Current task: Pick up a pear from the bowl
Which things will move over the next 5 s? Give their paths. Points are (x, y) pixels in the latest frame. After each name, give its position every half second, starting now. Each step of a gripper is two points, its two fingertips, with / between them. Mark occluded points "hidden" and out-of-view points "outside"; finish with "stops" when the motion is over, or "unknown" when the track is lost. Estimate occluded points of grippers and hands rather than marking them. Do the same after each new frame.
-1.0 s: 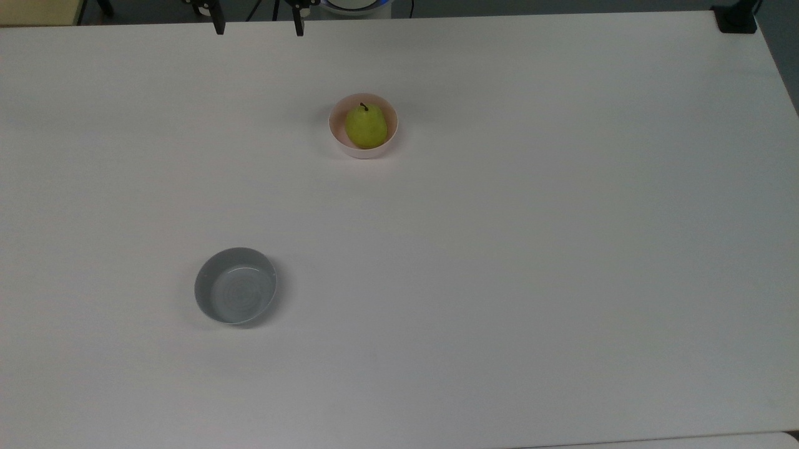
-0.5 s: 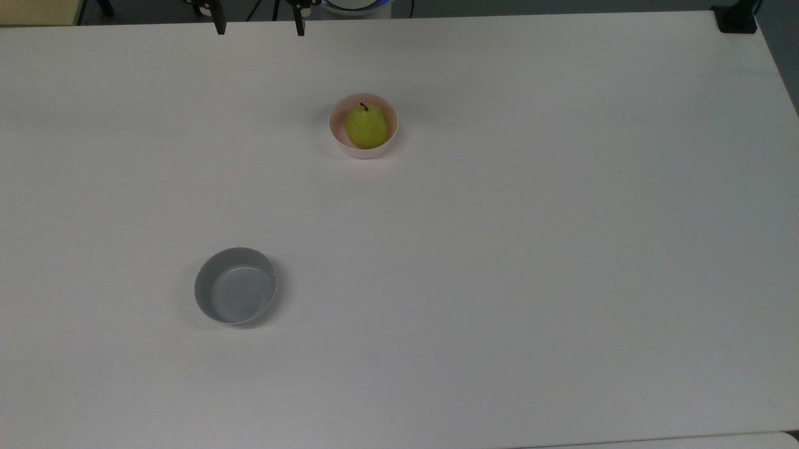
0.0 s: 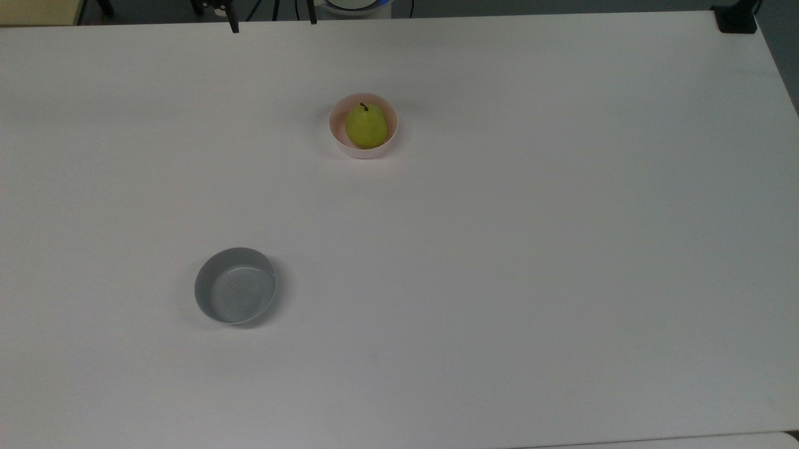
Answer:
green pear: (366, 126) (366, 126) (366, 126) (366, 126) (370, 124) (365, 114) (343, 76) (296, 40) (235, 63) (171, 147) (160, 176)
gripper: (240, 26)/(310, 17) (297, 39)/(356, 14) (336, 81)/(389, 60) (350, 115)/(398, 98) (360, 125)/(385, 116) (354, 112)/(379, 104) (328, 71)/(357, 64) (291, 12)/(324, 5) (203, 47)/(237, 41) (147, 143)/(178, 140) (139, 176)/(168, 173)

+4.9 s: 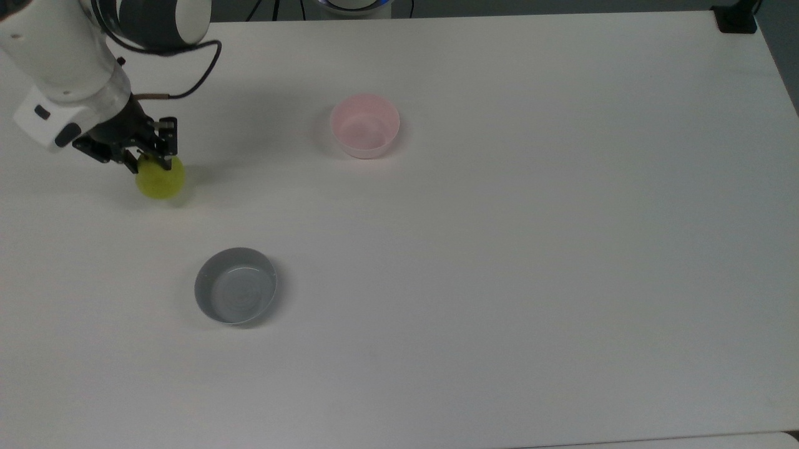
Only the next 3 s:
green pear: (160, 175) (166, 191) stops
gripper: (138, 171)/(167, 168) (144, 189)/(173, 186) (113, 173)/(174, 166) (130, 68)/(199, 67) outside (231, 5)/(302, 4) (231, 27)/(302, 25)

